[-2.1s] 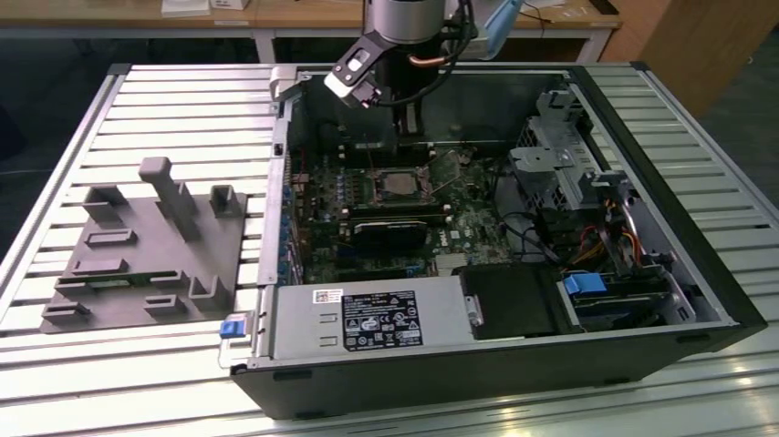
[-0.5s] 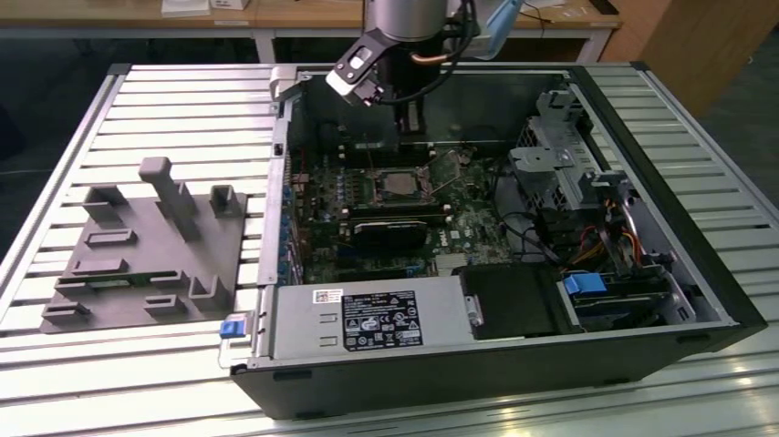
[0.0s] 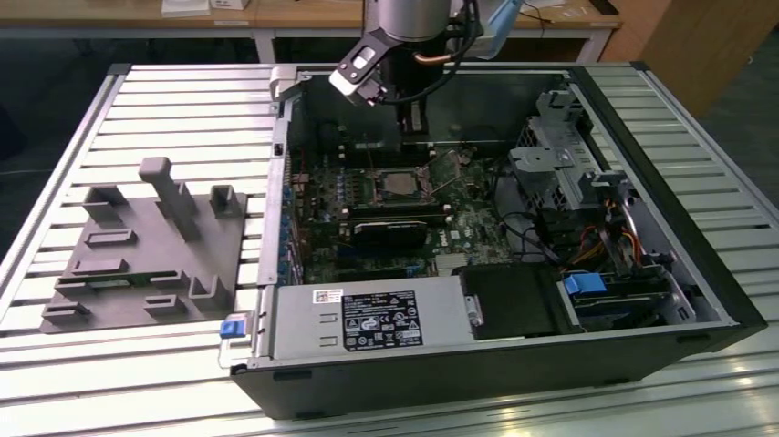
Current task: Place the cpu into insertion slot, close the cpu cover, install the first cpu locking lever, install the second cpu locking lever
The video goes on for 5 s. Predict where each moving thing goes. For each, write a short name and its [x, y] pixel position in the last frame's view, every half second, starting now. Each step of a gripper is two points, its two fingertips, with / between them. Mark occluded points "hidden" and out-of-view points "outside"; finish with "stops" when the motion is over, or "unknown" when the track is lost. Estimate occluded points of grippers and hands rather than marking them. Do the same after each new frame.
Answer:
gripper: [410, 153]/[410, 153] [413, 153]/[413, 152] [418, 152]/[418, 152] [424, 152]/[424, 152] [431, 152]/[431, 152] [439, 152]/[439, 152] [446, 151]/[446, 151] [453, 151]/[453, 151] [461, 151]/[461, 151] [467, 151]/[467, 151] [468, 153]/[468, 153]

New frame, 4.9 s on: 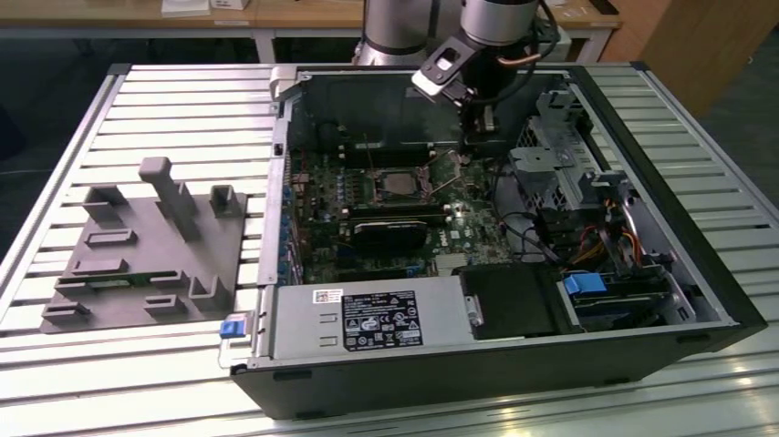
gripper: [468, 153]/[468, 153] [470, 155]/[470, 155] [473, 157]/[473, 157] [474, 159]/[474, 159] [474, 162]/[474, 162] [473, 166]/[473, 166] [472, 167]/[472, 167] [470, 167]/[470, 167] [462, 168]/[462, 168] stops

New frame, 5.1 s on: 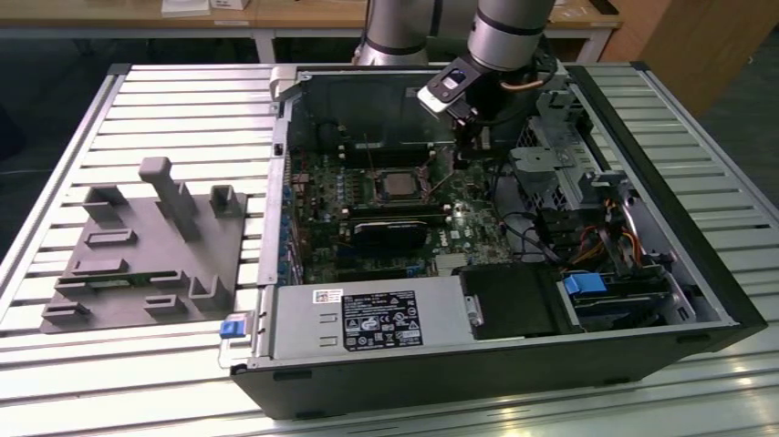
metal cpu locking lever: [446, 176] [443, 175] [440, 174] [437, 174] [427, 175] [417, 177] [408, 178] [397, 197] stops
gripper: [459, 168]/[459, 168] [456, 168]/[456, 168] [452, 168]/[452, 168] [448, 168]/[448, 168] [444, 169]/[444, 169] [438, 169]/[438, 169] [431, 169]/[431, 169] [429, 169]/[429, 169] [430, 170]/[430, 170] [421, 171]/[421, 171] [413, 172]/[413, 172]

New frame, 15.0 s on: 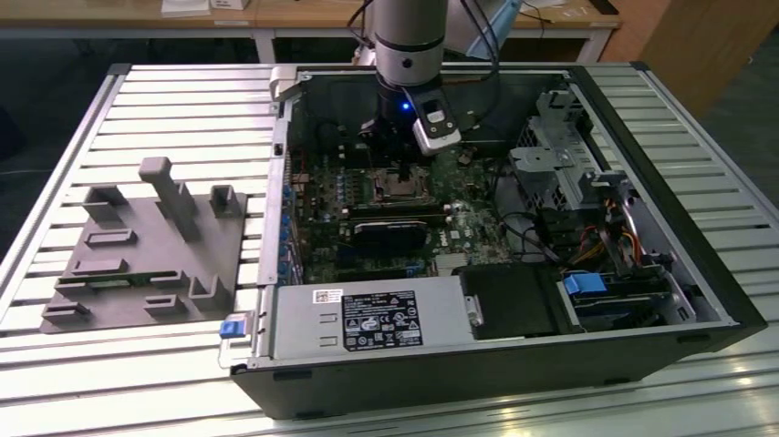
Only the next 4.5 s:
gripper: [406, 177]/[406, 177] [406, 179]/[406, 179] [406, 179]/[406, 179] [405, 179]/[405, 179] [405, 179]/[404, 179] [401, 180]/[401, 180] [396, 181]/[396, 181] [390, 182]/[390, 182] [387, 183]/[387, 183] [385, 185]/[385, 185]

